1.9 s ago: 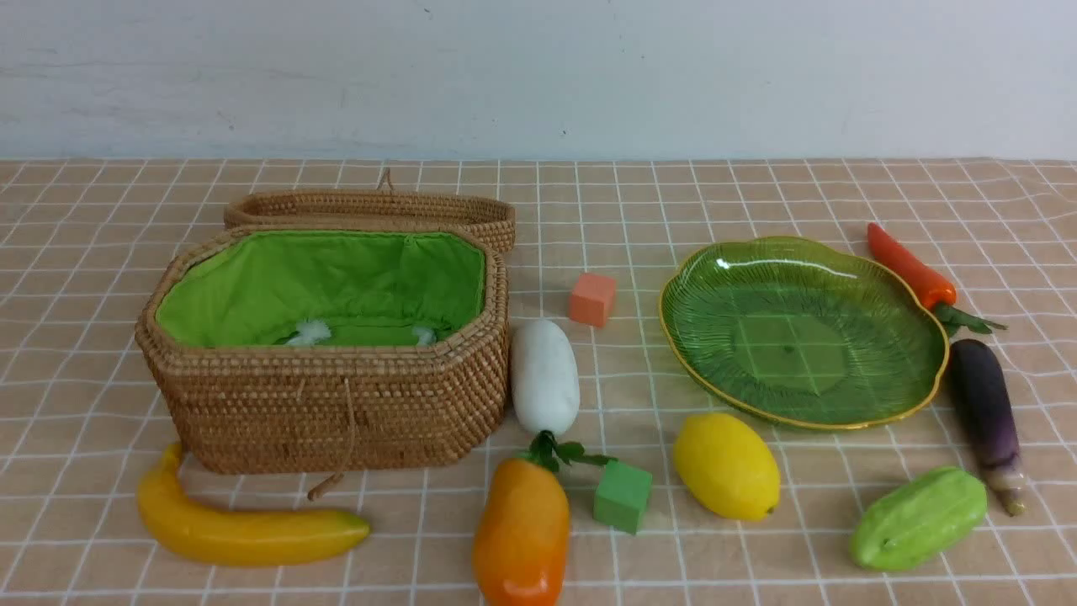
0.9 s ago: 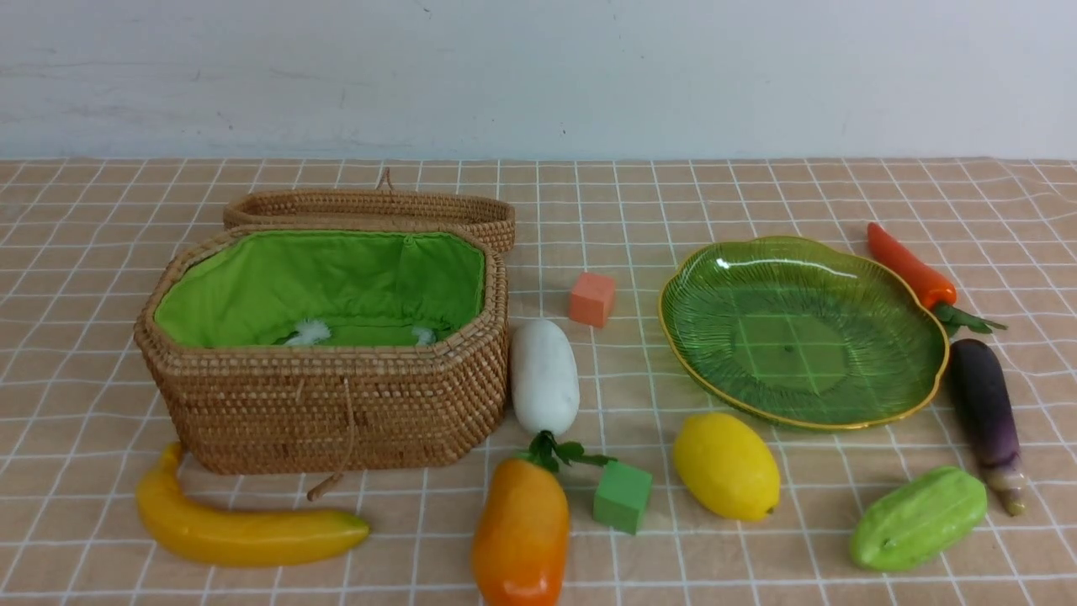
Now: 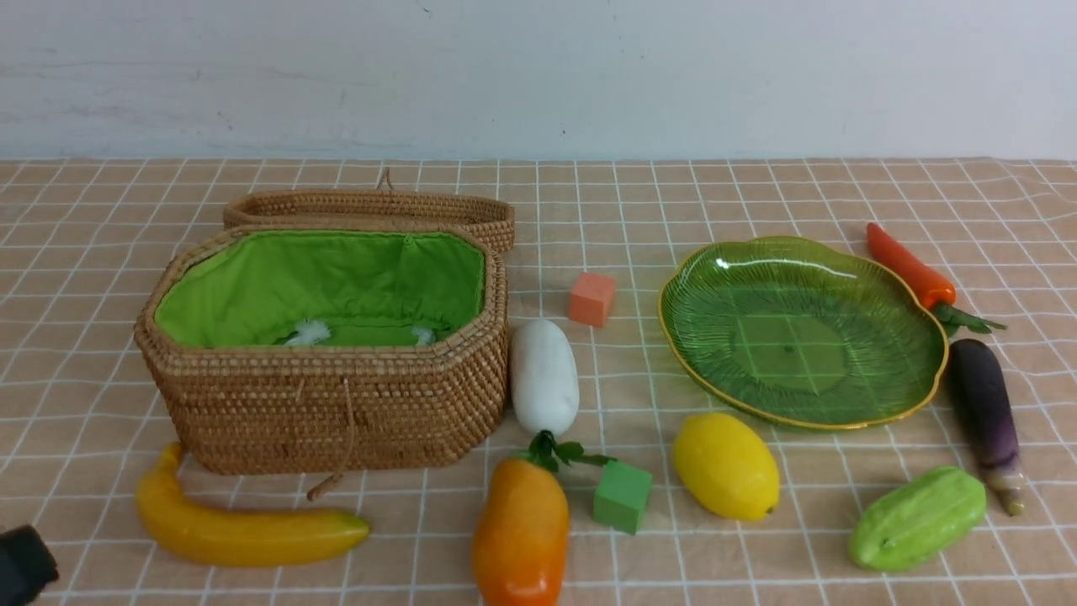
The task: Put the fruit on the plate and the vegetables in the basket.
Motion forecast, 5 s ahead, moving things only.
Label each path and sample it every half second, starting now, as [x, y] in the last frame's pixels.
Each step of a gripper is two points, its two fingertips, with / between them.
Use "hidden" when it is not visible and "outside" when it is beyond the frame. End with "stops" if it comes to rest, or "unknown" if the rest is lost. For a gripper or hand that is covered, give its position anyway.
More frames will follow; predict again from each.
yellow banana: [237, 529] [237, 529] [237, 529] [237, 529] [228, 535] [227, 533] [231, 530] [215, 549] [172, 512] [162, 283] [638, 308]
robot's left gripper: [28, 551]/[28, 551] outside [221, 592]/[221, 592] [280, 527]/[288, 582] [278, 523]/[277, 571] [254, 556]/[254, 556] [283, 480]/[287, 544] [292, 538]/[293, 592] [233, 564]/outside [253, 244]/[273, 292] [728, 262]/[739, 307]

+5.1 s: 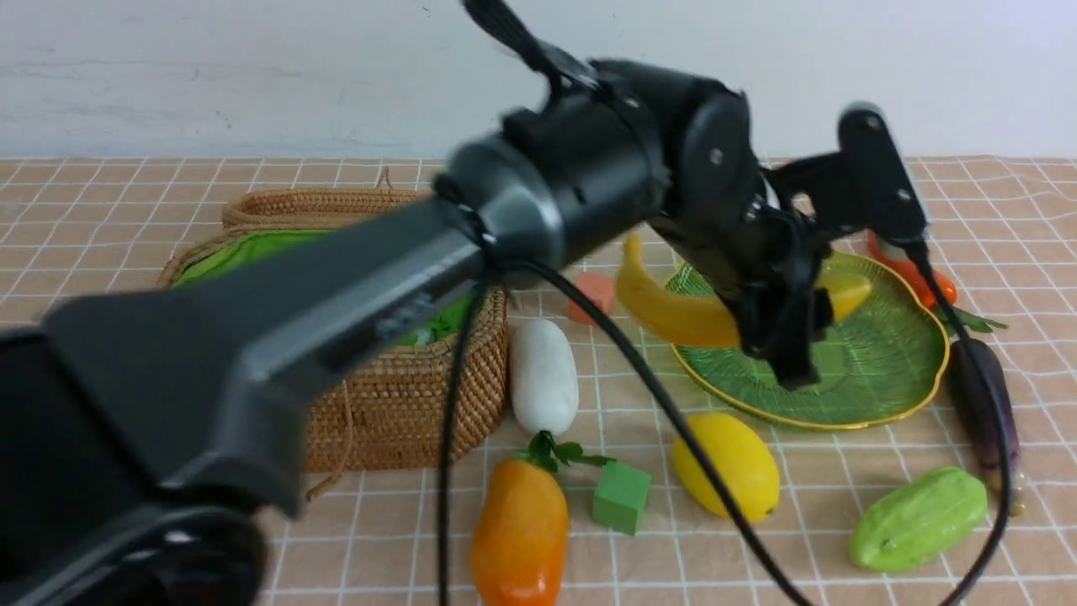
yellow banana: [734, 313] [811, 333] [784, 350] stops
orange mango: [522, 534] [522, 534] [522, 534] [522, 534] [520, 536] [517, 540] [520, 530] [818, 269] [804, 286] [833, 296] [845, 298]
robot's left gripper: [793, 286]/[806, 328] [875, 303]/[896, 339] [872, 289]/[924, 345] [711, 299]/[711, 299] [502, 478]/[575, 512] [487, 520]/[559, 559] [485, 500]/[564, 538] [784, 237]/[861, 278] [775, 259]/[840, 292] [754, 190]/[827, 219] [659, 305]/[665, 308]

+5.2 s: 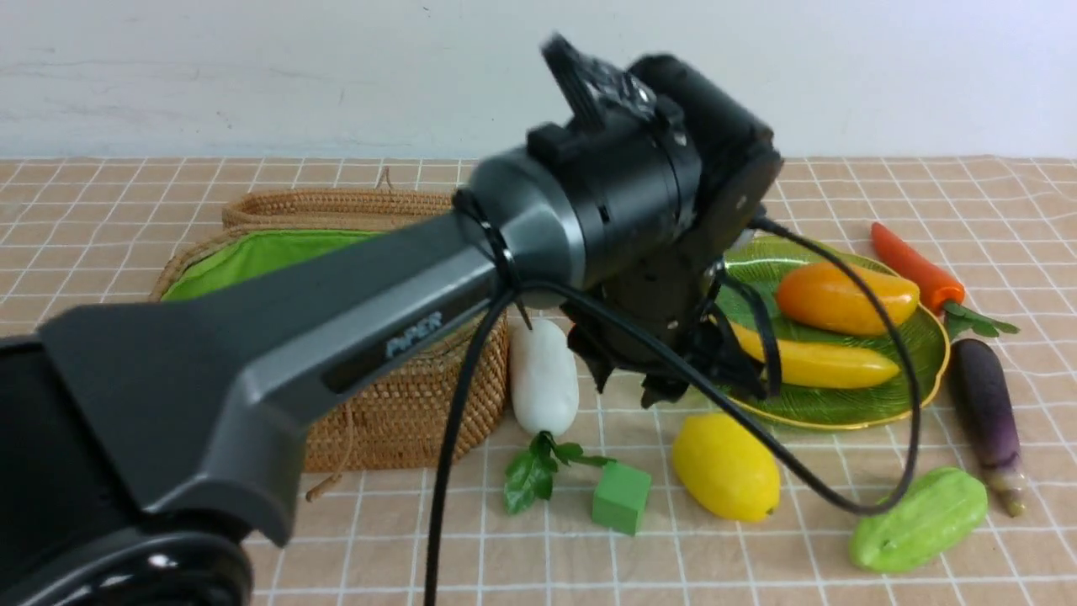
white radish with green leaves: [544, 391] [562, 391] [593, 386] [638, 345] [662, 263] [534, 211] [312, 264] [236, 330] stops
robot's left gripper: [605, 369]/[646, 389] [528, 373]/[590, 411] [567, 404]/[604, 424] [595, 390]/[595, 390] [636, 299]/[636, 299] [508, 227]/[508, 227] [217, 278]/[217, 278] [202, 232]/[251, 293] [262, 218]/[262, 218] [170, 485]/[170, 485] [132, 503]/[132, 503]
robot's right gripper: outside outside outside outside outside outside outside outside [1027, 440]/[1070, 426] [773, 441]/[816, 430] [700, 474]/[784, 454]

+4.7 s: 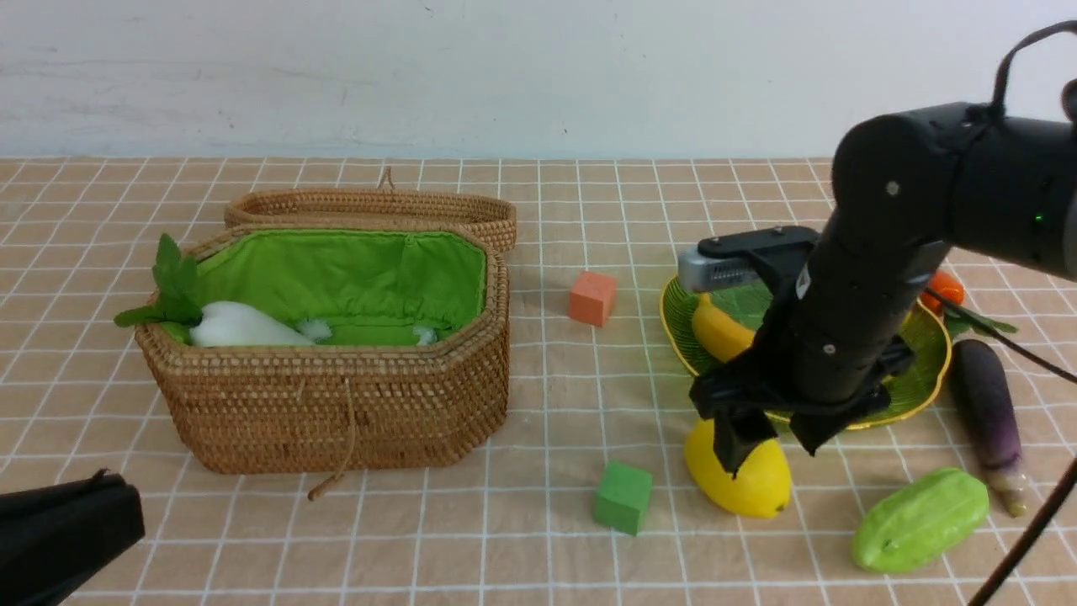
yellow lemon: [737, 463] [740, 470] [732, 454] [752, 355] [765, 280] [759, 290] stops
light green gourd: [919, 518] [919, 518] [919, 518] [919, 518] [919, 518] [918, 517] [924, 516] [865, 465] [490, 202] [338, 332] [368, 343]
robot's left gripper: [135, 506]/[135, 506] [132, 503]/[132, 503] [134, 501]/[134, 501] [127, 451]/[127, 451] [132, 471]/[132, 471] [138, 494]/[138, 494] [146, 526]/[146, 526] [146, 528]/[146, 528] outside outside [125, 474]/[125, 474]
robot's right gripper: [725, 459]/[797, 441] [695, 484]/[776, 467] [683, 472]/[757, 458] [742, 268]/[809, 260] [780, 228]/[850, 219] [978, 475]/[1029, 485] [866, 515]/[956, 544] [907, 575]/[986, 587] [396, 217]/[447, 182] [335, 276]/[400, 224] outside

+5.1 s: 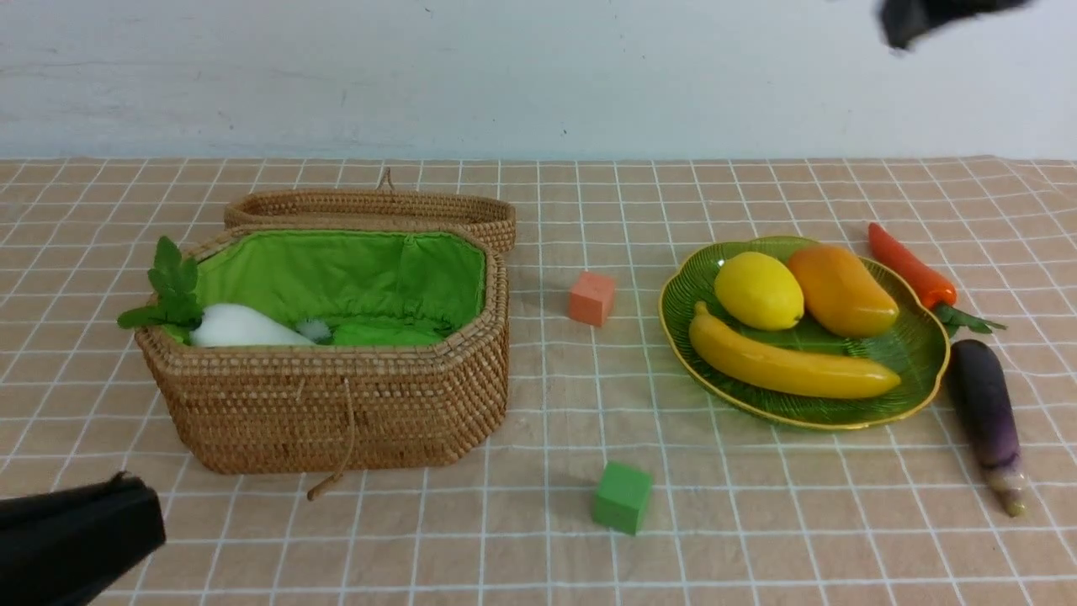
purple eggplant: [988, 419] [988, 419] [995, 405] [1030, 335] [685, 310] [334, 301] [335, 314] [337, 327] stops
orange carrot with green leaves: [919, 273] [919, 273] [919, 273] [919, 273] hidden hidden hidden [919, 273] [927, 277] [953, 274] [825, 259]
robot's left gripper: [152, 506]/[152, 506] [182, 545]/[182, 545] [183, 546]/[183, 546] [183, 547]/[183, 547] [121, 492]/[121, 492] [40, 431]/[40, 431] [44, 340]/[44, 340] [47, 364]/[47, 364] [47, 367]/[47, 367] [47, 367]/[47, 367] [44, 415]/[44, 415]
robot's right gripper: [919, 56]/[928, 54] [979, 420]/[1054, 439] [963, 456]/[1008, 465] [1040, 444]/outside [433, 184]/[465, 155] [376, 298]/[425, 230] [889, 103]/[923, 86] [937, 229]/[997, 242] [875, 256]/[930, 265] [911, 273]/[942, 274] [921, 101]/[954, 101]

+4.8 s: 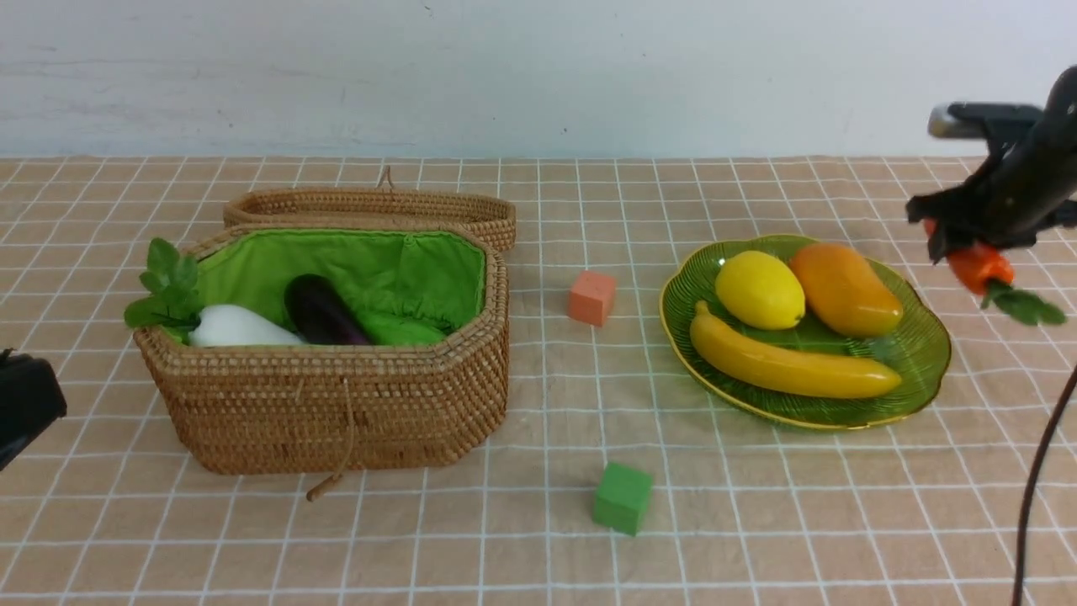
orange carrot with green leaves: [974, 261] [600, 256] [284, 263] [318, 320] stops
robot's left gripper: [48, 383]/[48, 383] [23, 452]/[23, 452] [19, 455]/[19, 455] [39, 379]/[39, 379] outside [24, 575]/[25, 575] [29, 604]/[30, 604] outside outside outside outside
robot's right gripper: [937, 244]/[970, 245] outside [251, 274]/[282, 226] [502, 153]/[549, 108] [979, 258]/[980, 257] outside outside outside outside stops

